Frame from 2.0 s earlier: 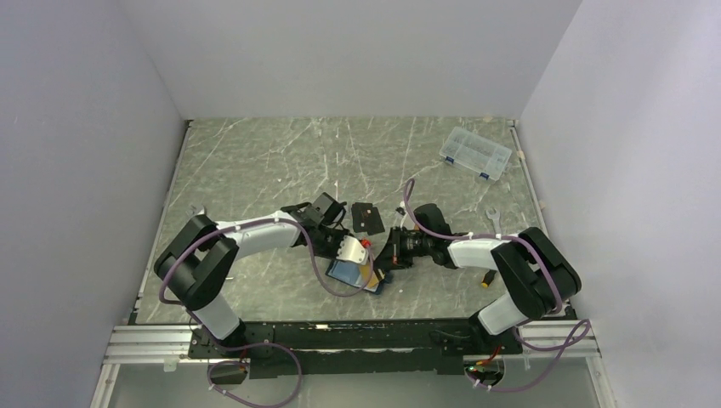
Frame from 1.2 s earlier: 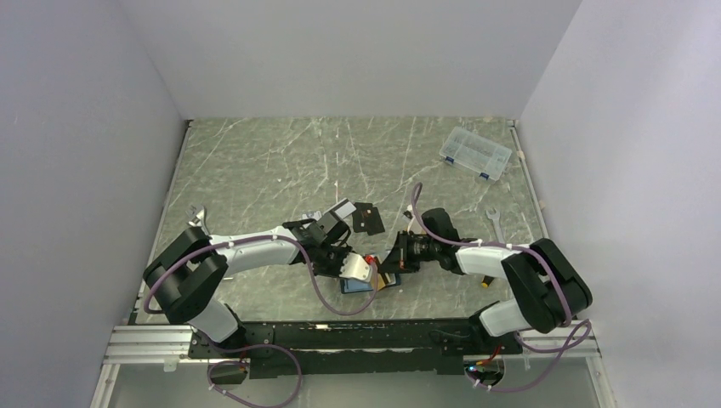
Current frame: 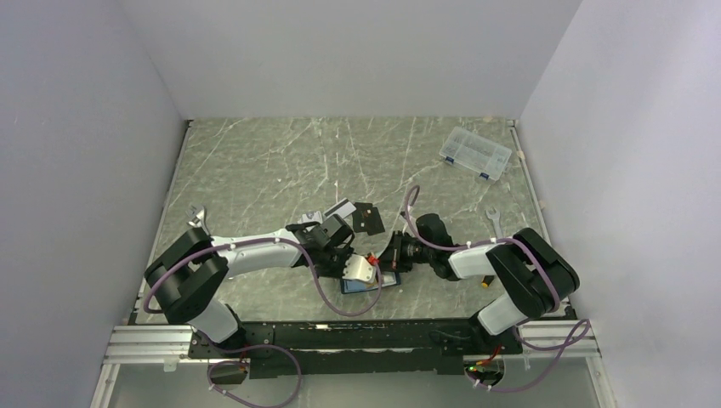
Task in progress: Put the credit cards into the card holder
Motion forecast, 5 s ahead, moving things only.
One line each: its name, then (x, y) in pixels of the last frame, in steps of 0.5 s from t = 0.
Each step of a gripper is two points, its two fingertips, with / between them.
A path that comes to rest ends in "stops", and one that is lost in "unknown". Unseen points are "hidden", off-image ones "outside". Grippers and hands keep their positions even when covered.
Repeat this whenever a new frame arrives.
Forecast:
dark blue card holder: (371, 281) (371, 281) (371, 281) (381, 280) (392, 278) (384, 281) stops
robot's left gripper: (338, 270)/(337, 275) (339, 276)/(338, 280) (339, 277)/(338, 278) (338, 276)/(338, 276) (329, 254)/(329, 254) (328, 252)/(328, 252) (326, 249)/(326, 249) (326, 248)/(326, 248) (326, 246)/(326, 246) (327, 248)/(327, 248) (330, 252)/(330, 252)
robot's right gripper: (371, 267)/(372, 267) (369, 268)/(369, 268) (361, 271)/(371, 271) (367, 272)/(383, 272) (378, 278)/(395, 276) (368, 280)/(387, 276) (364, 285)/(390, 278) (362, 286)/(383, 280) (365, 284)/(383, 279) (380, 258)/(403, 254) (402, 270)/(423, 266)

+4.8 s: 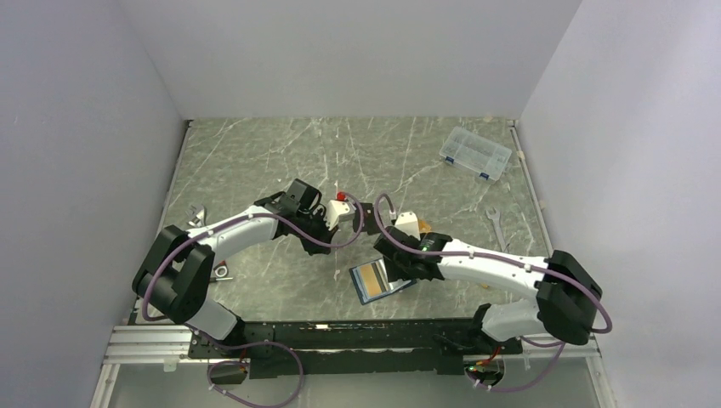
robot's left gripper: (330, 252)/(330, 252) (330, 252)/(330, 252) (329, 256)/(329, 256) (329, 258)/(329, 258) (329, 258)/(329, 258) (338, 267)/(338, 267) (334, 279)/(334, 279) (341, 263)/(341, 264) (342, 270)/(349, 275) (347, 271)/(353, 273) (352, 264)/(356, 265)
robot's right gripper: (396, 271)/(419, 267) (404, 262)/(422, 260) (403, 256)/(410, 255) (397, 256)/(413, 253) (397, 249)/(407, 247) (406, 255)/(406, 255) (406, 273)/(407, 273) (406, 276)/(407, 276) (407, 282)/(408, 282) (405, 281)/(406, 281) (390, 278)/(391, 278)

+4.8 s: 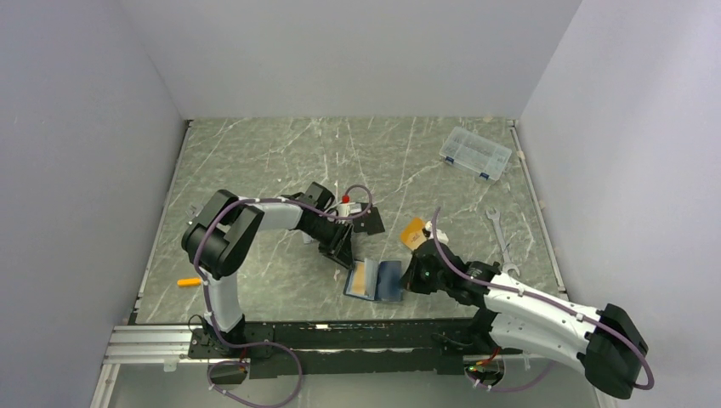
dark blue card holder: (374, 280) (361, 276) (366, 272) (372, 268) (376, 262) (378, 257) (374, 255) (373, 254) (373, 253) (373, 250) (371, 247)
robot's left gripper: (351, 267)/(355, 268) (353, 263)/(356, 264) (346, 257)/(349, 258) (340, 251)/(343, 252) (337, 249)/(339, 249) (335, 249)/(337, 250) (336, 247)/(338, 248) (358, 251)/(358, 257) (359, 249)/(359, 255) (361, 244)/(362, 249) (361, 241)/(361, 246)
robot's right gripper: (400, 282)/(400, 282) (364, 272)/(369, 271) (350, 273)/(365, 272) (342, 274)/(364, 262) (350, 268)/(371, 255) (347, 267)/(364, 257) (359, 239)/(379, 232) (385, 261)/(402, 263) (385, 256)/(396, 258) (385, 256)/(393, 259) (383, 260)/(383, 260)

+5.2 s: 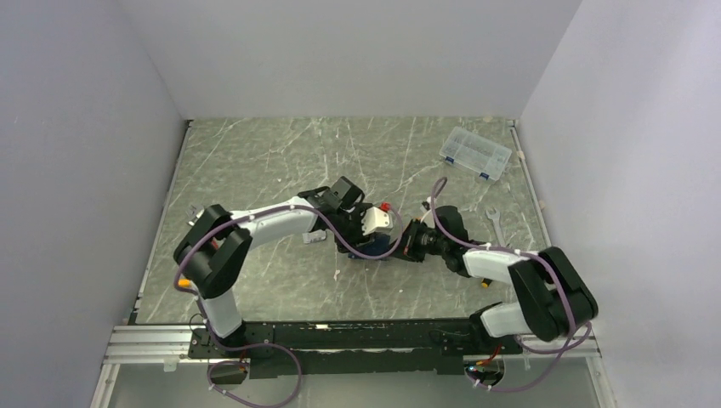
dark blue card holder: (370, 246) (372, 224) (373, 208) (374, 204) (369, 222) (363, 252) (360, 261) (357, 257) stops
robot's left gripper: (358, 238)/(359, 251) (358, 213)/(356, 248) (360, 193)/(355, 225) (359, 200)/(357, 211) (366, 209)/(366, 210) (357, 266)/(357, 267) (355, 260)/(356, 260) (354, 258)/(355, 259) (346, 257)/(358, 258) (338, 250)/(349, 256) (323, 202)/(323, 202)
robot's right gripper: (384, 251)/(384, 251) (385, 232)/(385, 232) (381, 216)/(381, 216) (381, 211)/(381, 211) (389, 195)/(395, 205) (398, 223)/(410, 230) (388, 255)/(400, 263) (364, 250)/(378, 254) (363, 257)/(378, 258) (371, 253)/(388, 255) (384, 232)/(411, 241)

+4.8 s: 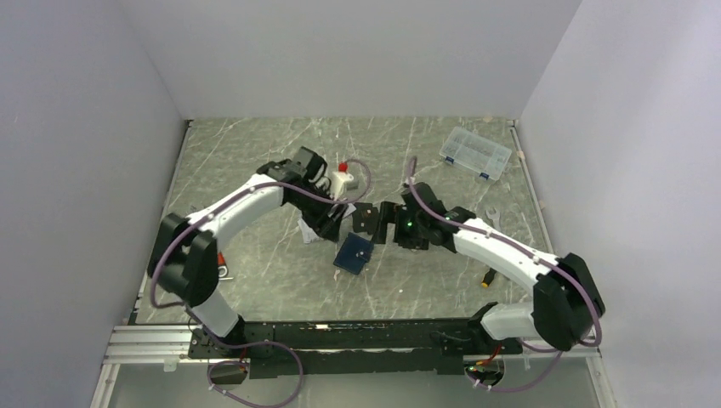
robot's left gripper: (328, 228)/(337, 239) (298, 188)/(298, 188) (308, 219)/(324, 243) (333, 248)/(339, 260) (344, 256)/(350, 264) (346, 268)/(350, 276) (335, 225)/(339, 252) (348, 253)/(340, 278) (351, 257)/(344, 271) (353, 263)/(350, 268) (352, 263)/(350, 266)
robot's right gripper: (374, 240)/(403, 245) (381, 228)/(405, 240) (366, 245)/(392, 250) (379, 253)/(394, 256) (384, 249)/(399, 253) (375, 250)/(397, 253) (369, 248)/(387, 248) (361, 248)/(377, 248) (369, 249)/(374, 249) stops

